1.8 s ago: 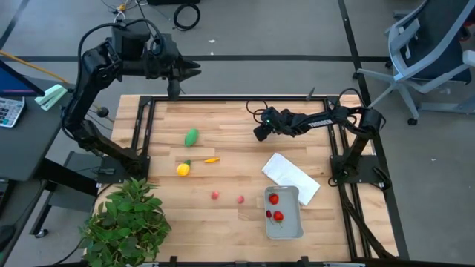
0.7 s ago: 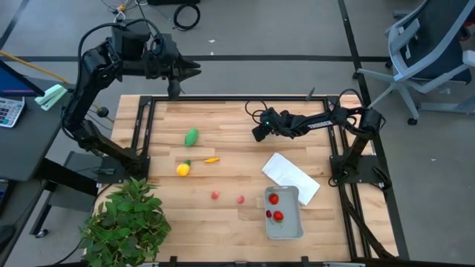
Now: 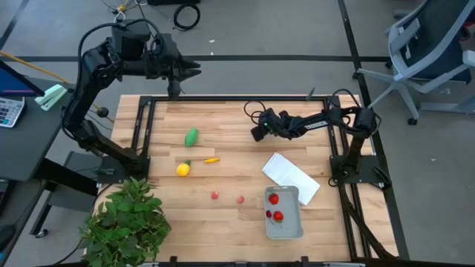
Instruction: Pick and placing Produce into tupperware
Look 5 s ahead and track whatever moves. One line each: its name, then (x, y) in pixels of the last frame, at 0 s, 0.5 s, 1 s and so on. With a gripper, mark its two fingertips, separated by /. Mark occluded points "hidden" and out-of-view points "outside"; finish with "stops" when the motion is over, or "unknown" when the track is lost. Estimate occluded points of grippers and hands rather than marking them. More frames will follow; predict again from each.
robot's left gripper: (200, 67)/(201, 72) (200, 67)/(201, 72) (200, 67)/(201, 72) (200, 68)/(201, 72) (202, 78)/(203, 82) (207, 79)/(208, 82) (204, 82)/(204, 85) (203, 96)/(207, 103) (208, 101)/(212, 108) (197, 100)/(202, 106) (182, 126)/(187, 132)
robot's right gripper: (260, 125)/(265, 121) (260, 126)/(265, 123) (259, 128)/(260, 128) (259, 143)/(260, 142) (279, 185)/(280, 183) (282, 199)/(282, 195) (273, 197)/(275, 188) (258, 150)/(262, 141) (260, 150)/(264, 141) (267, 143)/(272, 135) (270, 141)/(275, 133)

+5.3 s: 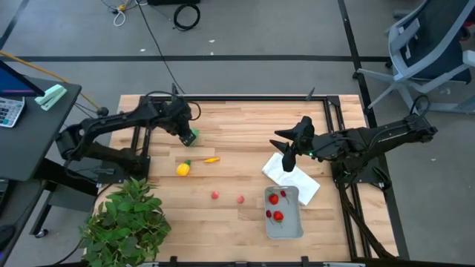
green toy papaya: (191, 137) (191, 137) (191, 137) (191, 137) (197, 137) (223, 144) (253, 169) (273, 187) (286, 198) (285, 206) (280, 211)
robot's left gripper: (185, 130)/(190, 136) (184, 128)/(193, 135) (185, 132)/(194, 139) (187, 133)/(196, 140) (191, 134)/(197, 140) (226, 136)/(230, 145) (254, 164)/(254, 176) (275, 178)/(274, 190) (291, 197)/(290, 208) (288, 197)/(287, 210) (283, 182)/(283, 195)

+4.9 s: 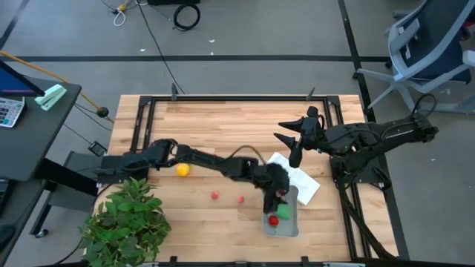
robot's left gripper: (288, 190)/(287, 203) (241, 174)/(241, 187) (212, 166)/(212, 179) (196, 188)/(197, 198) (212, 192)/(212, 202) (212, 188)/(213, 197) (204, 188)/(204, 196) (195, 200)/(195, 208) stops

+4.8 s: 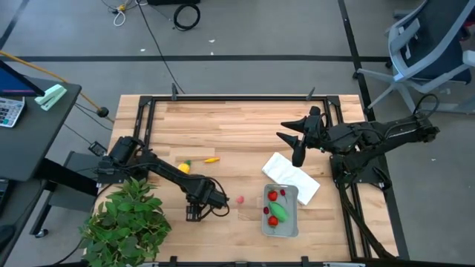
robot's left gripper: (195, 197)/(194, 208) (199, 201)/(198, 205) (247, 187)/(247, 189) (274, 200)/(273, 202) (278, 199)/(275, 209) (252, 195)/(251, 206) (241, 192)/(241, 202) (241, 192)/(241, 202) (242, 192)/(243, 201) (243, 195)/(243, 197) (257, 181)/(257, 183)

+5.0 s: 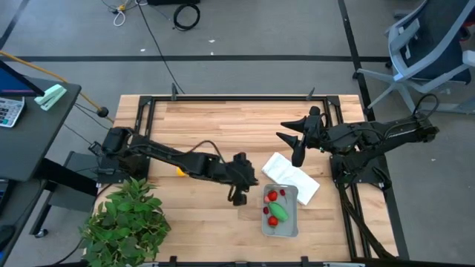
small pink fruit: hidden (266, 194) (269, 197) (278, 200) stops
robot's left gripper: (257, 181)/(257, 183) (267, 193)/(267, 196) (270, 194)/(270, 199) (267, 185)/(265, 197) (221, 150)/(222, 159) (187, 158)/(190, 167) (173, 160)/(178, 169) (184, 158)/(190, 166) (177, 160)/(186, 168) stops

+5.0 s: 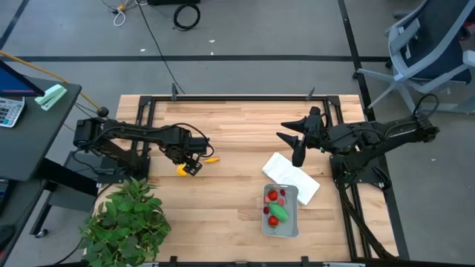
yellow toy pineapple: (184, 168) (184, 168) (184, 168) (184, 168) (185, 167) (217, 176) (256, 188) (280, 196) (282, 198) stops
robot's left gripper: (178, 160)/(188, 168) (179, 161)/(188, 169) (177, 165)/(187, 173) (177, 165)/(187, 172) (180, 168)/(188, 174) (218, 162)/(223, 168) (268, 176)/(269, 186) (281, 193)/(281, 204) (288, 189)/(287, 201) (268, 169)/(268, 181) (236, 153)/(240, 162)

